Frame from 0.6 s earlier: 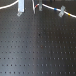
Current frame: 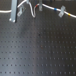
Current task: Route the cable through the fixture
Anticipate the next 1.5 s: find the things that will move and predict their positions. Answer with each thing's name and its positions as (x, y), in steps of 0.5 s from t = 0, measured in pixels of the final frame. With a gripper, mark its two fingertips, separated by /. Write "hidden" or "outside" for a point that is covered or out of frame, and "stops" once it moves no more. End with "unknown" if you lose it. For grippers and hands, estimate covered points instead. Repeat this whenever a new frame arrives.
white cable with colored bands: (35, 8) (35, 8) (35, 7) (36, 6)
robot gripper: (28, 3)/(28, 2) (24, 7)/(24, 5) (21, 5)/(22, 4) (18, 4)/(19, 3)

